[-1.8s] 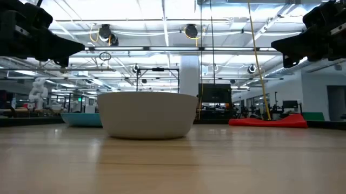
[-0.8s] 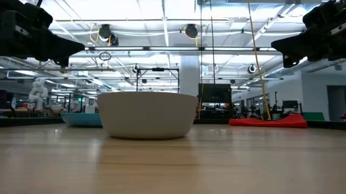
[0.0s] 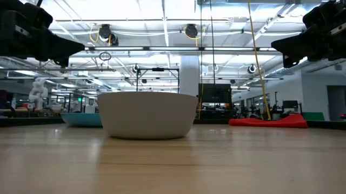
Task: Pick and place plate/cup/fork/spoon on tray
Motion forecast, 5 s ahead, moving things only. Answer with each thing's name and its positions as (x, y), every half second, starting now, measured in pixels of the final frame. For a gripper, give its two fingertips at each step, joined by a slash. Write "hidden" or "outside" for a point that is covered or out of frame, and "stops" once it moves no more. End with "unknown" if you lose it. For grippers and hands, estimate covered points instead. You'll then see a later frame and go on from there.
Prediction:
robot's left gripper: (83, 49)/(83, 48) (83, 49)/(83, 48) (83, 49)/(83, 48) (83, 49)/(83, 48) (83, 49)/(83, 48) (83, 49)/(83, 48) (84, 48)/(83, 47) (85, 43)/(84, 42) (86, 55)/(85, 54) (99, 52)/(98, 52) (106, 69)/(103, 67)

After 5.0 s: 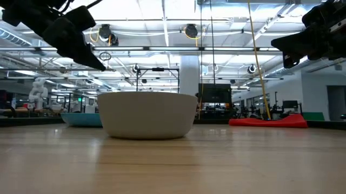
blue plate: (101, 120) (101, 120) (101, 120) (101, 120) (101, 120) (101, 120) (100, 120) (99, 120) hidden (165, 93) (171, 107)
robot's left gripper: (106, 69)/(103, 67) (107, 64)/(103, 60) (97, 90)/(89, 94) (85, 101)/(74, 105) (87, 107)/(75, 113) (83, 116)/(75, 120) (83, 119)/(79, 121) (83, 120)/(83, 120) (94, 111)/(94, 111) (129, 92)/(129, 92) (146, 110)/(145, 110)
robot's right gripper: (274, 50)/(274, 50) (273, 45)/(273, 45) (273, 45)/(273, 45) (273, 46)/(273, 46) (273, 46)/(273, 46) (273, 46)/(273, 46) (273, 46)/(273, 46) (273, 46)/(273, 46) (273, 46)/(273, 46) (272, 41)/(272, 41) (269, 43)/(269, 43)

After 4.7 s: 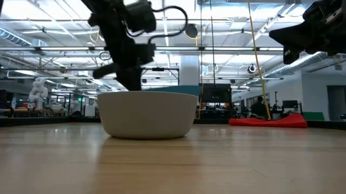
blue plate: (165, 93) (176, 116) (177, 120) (174, 120) stops
robot's left gripper: (140, 97)/(140, 98) (145, 116)/(145, 116) (148, 121)/(147, 121) (151, 117)/(146, 120) (153, 83)/(149, 87) (141, 48)/(139, 49) (117, 41)/(115, 41) (110, 41)/(110, 39) (106, 53)/(106, 52) (103, 65)/(103, 64) (103, 60)/(103, 59)
robot's right gripper: (270, 39)/(270, 39) (267, 45)/(267, 45) (265, 50)/(265, 50) (264, 56)/(264, 56) (263, 60)/(263, 60) (264, 59)/(264, 59) (252, 35)/(252, 35) (231, 8)/(228, 17) outside (193, 4)/(185, 18) (186, 48)/(172, 60)

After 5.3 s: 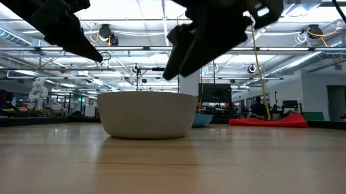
beige bowl: (148, 115) (148, 115) (148, 115) (160, 105) (168, 88) (173, 70) (176, 86) (175, 104) (174, 111) stops
robot's left gripper: (103, 60)/(103, 59) (103, 60)/(103, 59) (103, 60)/(103, 58) (103, 59)/(103, 58) (106, 59)/(107, 58) (109, 57)/(110, 56) (109, 57)/(110, 56) (109, 57)/(111, 55) (110, 55)/(112, 54) stops
robot's right gripper: (186, 73)/(172, 78) (181, 87)/(173, 89) (184, 100)/(179, 101) (186, 93)/(185, 93) (184, 47)/(184, 47) (179, 57)/(179, 57) (177, 81)/(177, 81) (172, 100)/(172, 100) (172, 101)/(173, 101) (171, 83)/(172, 84) (199, 27)/(199, 34)

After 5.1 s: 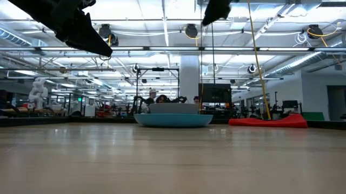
robot's right gripper: (208, 15)/(207, 23) outside outside outside outside outside outside outside outside outside (326, 89)/(326, 89)

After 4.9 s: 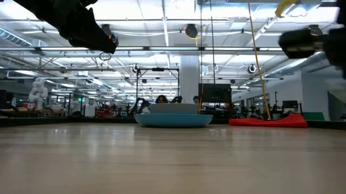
metal fork with pale handle: (345, 96) (280, 91) (234, 77) (215, 65) (211, 63) stops
robot's left gripper: (115, 51)/(117, 48) (126, 47)/(128, 44) (155, 36)/(162, 33) (185, 46)/(195, 48) (188, 57)/(193, 60) (190, 57)/(193, 58) (193, 54)/(196, 55) stops
robot's right gripper: outside (286, 89)/(286, 89) (240, 78)/(240, 78) (220, 66)/(219, 66) (217, 65)/(217, 65) (216, 64)/(216, 64) stops

